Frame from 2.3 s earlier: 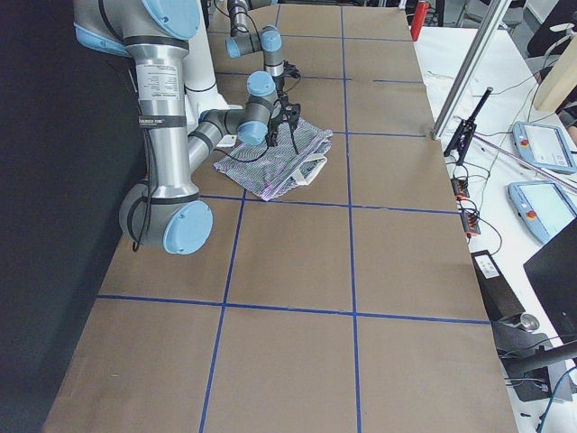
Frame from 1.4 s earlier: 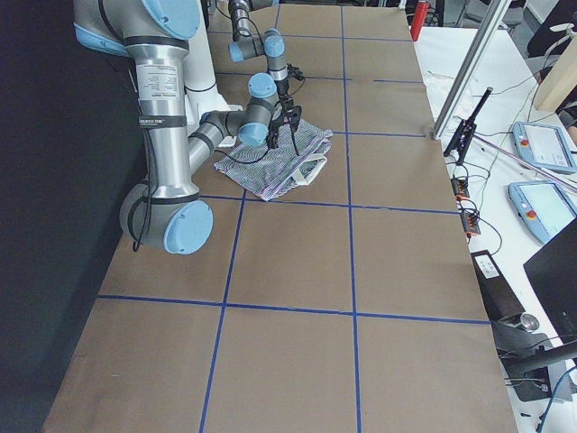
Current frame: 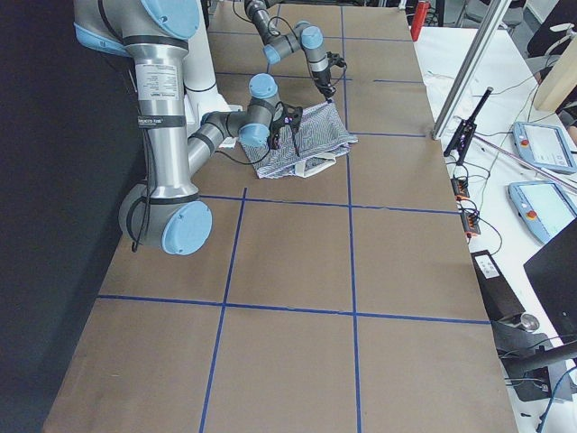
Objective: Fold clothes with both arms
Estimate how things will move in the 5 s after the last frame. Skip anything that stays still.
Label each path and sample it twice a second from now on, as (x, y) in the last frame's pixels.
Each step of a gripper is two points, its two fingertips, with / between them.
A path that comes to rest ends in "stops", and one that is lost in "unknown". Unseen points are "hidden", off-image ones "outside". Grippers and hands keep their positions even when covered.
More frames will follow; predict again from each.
striped shirt: (301, 142) (318, 136) (330, 132) stops
robot's left gripper: (329, 103)/(329, 103) (366, 105)/(366, 106) (380, 106)/(380, 106) (381, 98)/(387, 102) (367, 79)/(374, 85) (352, 65)/(358, 71) stops
robot's right gripper: (282, 127)/(277, 147) (284, 128)/(278, 148) (286, 129)/(280, 150) (287, 130)/(282, 150) (292, 133)/(288, 152) (294, 129)/(294, 144) (284, 128)/(286, 140) (278, 138)/(280, 145) stops

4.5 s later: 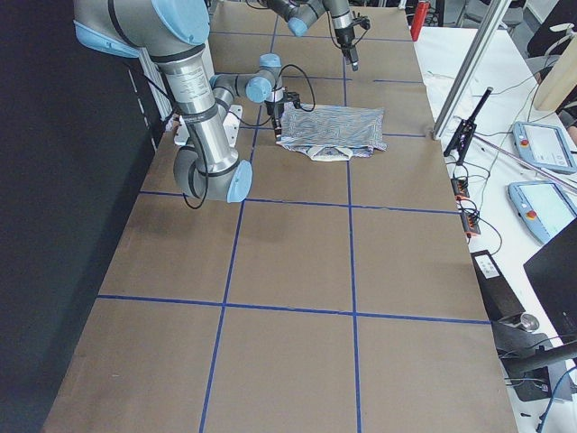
robot's right gripper: (278, 137)/(278, 140) (278, 139)/(278, 140) (277, 145)/(277, 145) (270, 150)/(270, 150) (277, 145)/(277, 152) (311, 130)/(313, 142) (321, 137)/(325, 148) (318, 147)/(321, 158) (317, 149)/(321, 159) (321, 151)/(325, 162) (333, 162)/(338, 173)

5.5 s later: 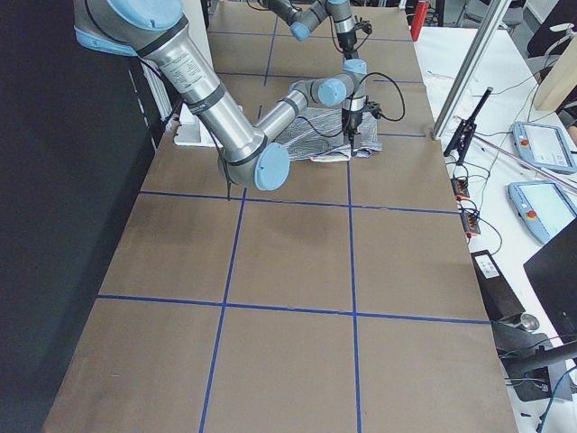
robot's left gripper: (352, 70)/(357, 76) (352, 70)/(357, 76) (352, 70)/(357, 76) (352, 70)/(357, 76) (352, 70)/(357, 76) (352, 70)/(357, 76) (352, 70)/(357, 76) (332, 73)/(338, 78) (293, 93)/(301, 101) (286, 104)/(296, 113) (282, 105)/(291, 115)
robot's right gripper: (347, 143)/(354, 155) (353, 136)/(359, 147) (348, 141)/(354, 151) (346, 146)/(352, 156) (349, 150)/(354, 160) (363, 168)/(371, 179) (374, 144)/(383, 155) (367, 120)/(374, 134) (358, 116)/(362, 133) stops

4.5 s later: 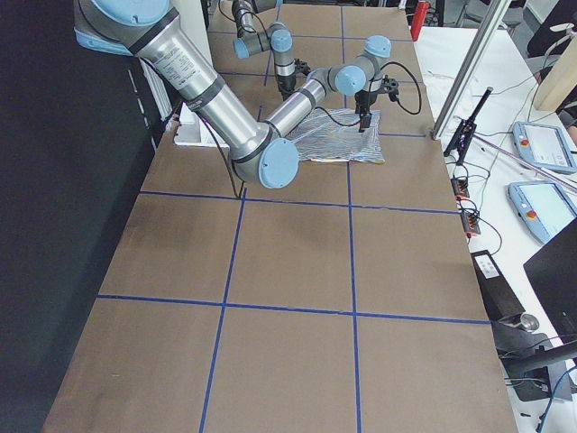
robot's left gripper: (286, 104)/(296, 113) (282, 105)/(291, 115) (280, 107)/(288, 116) (281, 108)/(287, 115) (282, 109)/(287, 114) (285, 111)/(285, 111) (283, 102)/(283, 103) stops
robot's right gripper: (357, 115)/(360, 132) (357, 116)/(361, 133) (358, 116)/(361, 133) (359, 115)/(362, 133) (359, 115)/(362, 133) (358, 117)/(361, 135) (340, 119)/(338, 137) (306, 121)/(294, 134) (289, 128)/(273, 137) (286, 135)/(270, 144) (285, 141)/(269, 149)

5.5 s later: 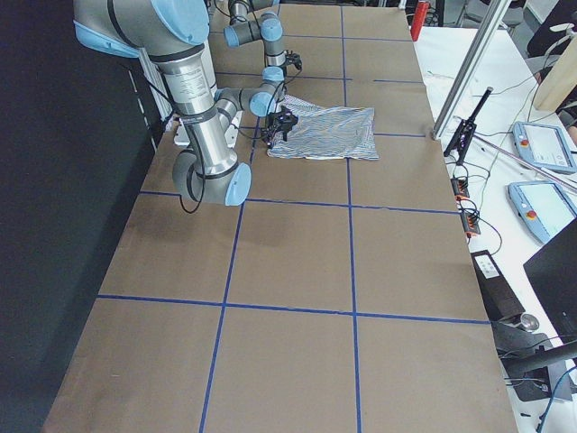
robot's left gripper: (282, 102)/(283, 102) (282, 102)/(283, 102) (283, 102)/(283, 102) (277, 102)/(278, 102) (259, 97)/(259, 98) (273, 85)/(273, 85) (297, 85)/(298, 85) (306, 95)/(307, 95) (315, 94)/(316, 95) (359, 84)/(366, 88) (360, 78)/(369, 83)
robot's right gripper: (284, 141)/(270, 148) (281, 141)/(273, 145) (278, 140)/(277, 141) (277, 137)/(276, 137) (269, 131)/(268, 131) (281, 122)/(280, 123) (316, 122)/(315, 122) (331, 126)/(330, 127) (336, 127)/(335, 128) (376, 118)/(368, 129) (378, 111)/(369, 126)

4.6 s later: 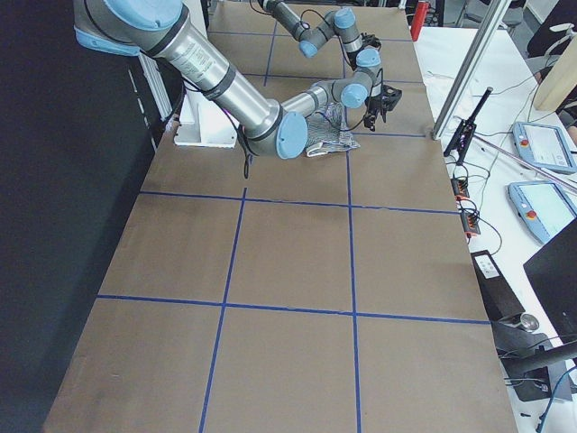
robot's left gripper: (362, 81)/(370, 86) (361, 74)/(370, 79) (368, 49)/(376, 53) (370, 37)/(377, 41) (370, 36)/(377, 40) (370, 36)/(378, 40) (371, 29)/(377, 34) outside/(366, 8) outside outside outside
robot's right gripper: (382, 118)/(373, 130) (372, 109)/(365, 124) (343, 114)/(341, 126) (335, 123)/(336, 134) (347, 134)/(351, 144) (372, 142)/(379, 152) (388, 144)/(395, 157) (384, 180)/(395, 199) (345, 249)/(352, 279) (325, 271)/(329, 304) (316, 278)/(319, 312)

